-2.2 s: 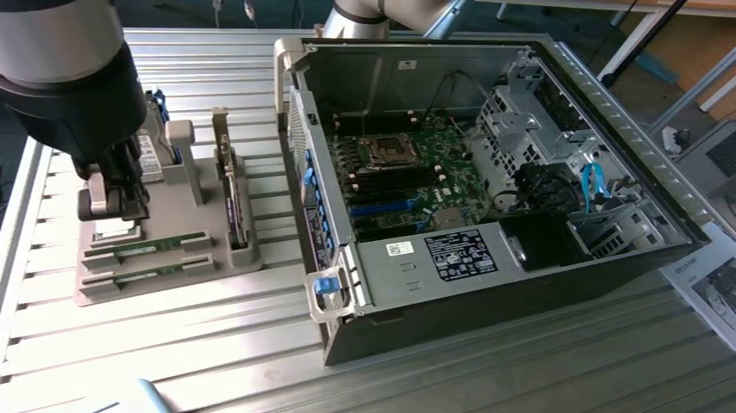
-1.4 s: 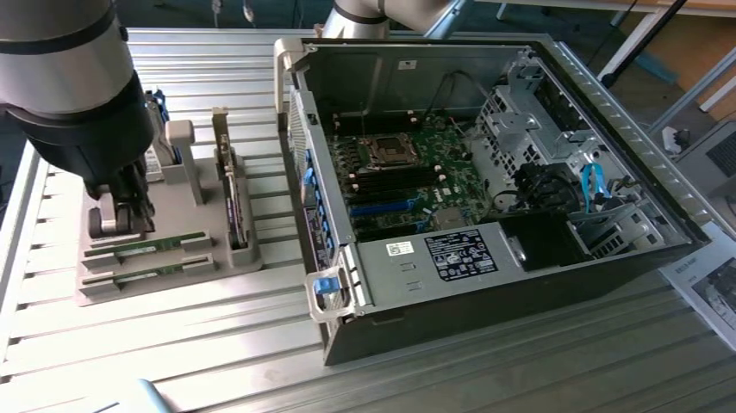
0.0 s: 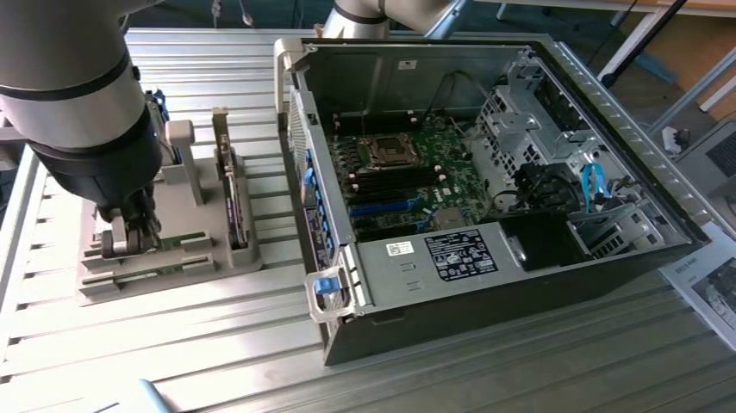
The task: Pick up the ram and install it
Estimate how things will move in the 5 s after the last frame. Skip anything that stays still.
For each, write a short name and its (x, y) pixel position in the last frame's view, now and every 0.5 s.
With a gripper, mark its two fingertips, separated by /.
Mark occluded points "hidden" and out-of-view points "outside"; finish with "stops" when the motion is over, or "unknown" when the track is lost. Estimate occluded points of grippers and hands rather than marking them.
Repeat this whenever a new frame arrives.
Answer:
black two-finger gripper: (151, 251)/(149, 240) (153, 255)/(152, 243) (155, 256)/(153, 245) (156, 257)/(154, 246) (157, 260)/(156, 248) (159, 264)/(158, 252) (161, 268)/(160, 256) (162, 270)/(161, 259) (163, 272)/(162, 261) stops

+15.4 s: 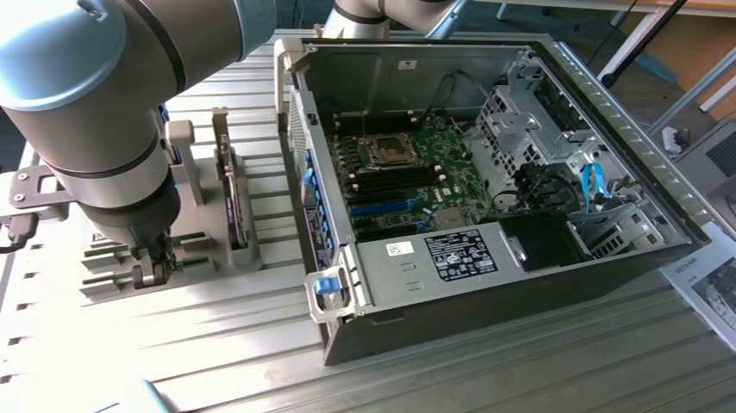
green RAM stick: (147, 274) (146, 272) (145, 271) (144, 269) (142, 267) (140, 263) (138, 260) (136, 257) (134, 254) (132, 251) (130, 250)
black two-finger gripper: (166, 271)/(166, 266) (164, 269)/(164, 264) (163, 267)/(163, 262) (162, 264)/(162, 260) (161, 262)/(161, 257) (159, 259)/(159, 254) (157, 255)/(157, 251) (155, 252)/(155, 247) (154, 249)/(154, 244) (152, 246)/(152, 242) (150, 244)/(150, 239)

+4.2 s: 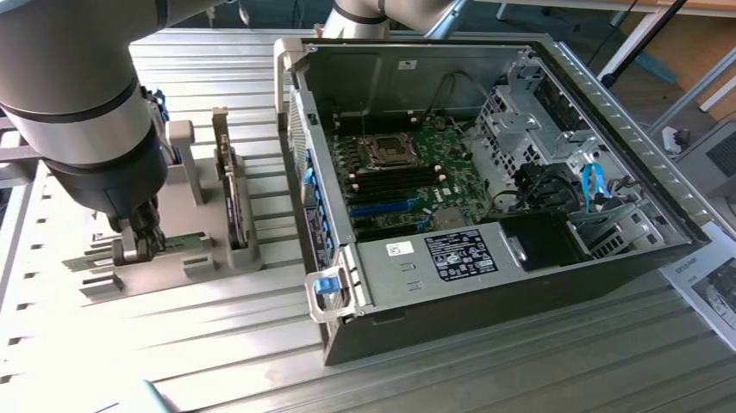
green RAM stick: (133, 252) (131, 251) (129, 248) (127, 245) (124, 242) (122, 239) (120, 236) (117, 233) (114, 228) (110, 223) (107, 218)
black two-finger gripper: (153, 248)/(153, 243) (151, 245)/(151, 241) (150, 243)/(150, 238) (148, 241)/(148, 236) (146, 237)/(146, 233) (144, 234)/(144, 229) (142, 231)/(142, 226) (140, 227)/(140, 223) (137, 223)/(137, 218) (134, 218)/(134, 213) (131, 213)/(131, 208)

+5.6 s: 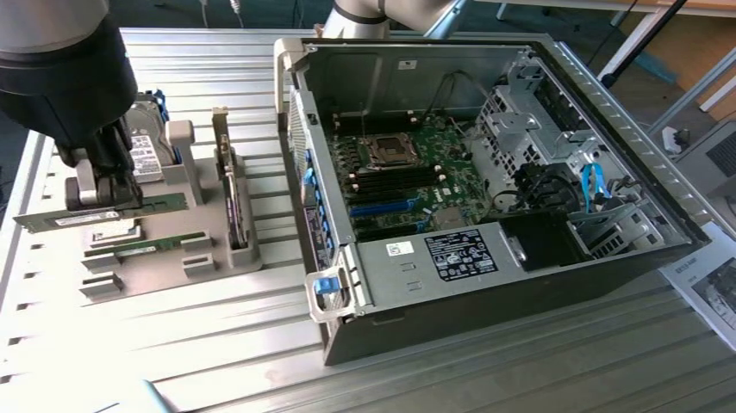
green RAM stick: (102, 212) (97, 207) (92, 201) (86, 194) (80, 187) (74, 180) (69, 173) (71, 173) (77, 172) (89, 171) (98, 170)
black two-finger gripper: (128, 208)/(128, 202) (123, 201)/(123, 195) (118, 194)/(118, 188) (114, 187)/(114, 181) (108, 179)/(108, 173) (103, 171)/(103, 165) (99, 164)/(99, 158) (101, 164)/(101, 158) (107, 163)/(107, 157) (117, 162)/(117, 156) (127, 161)/(127, 155)

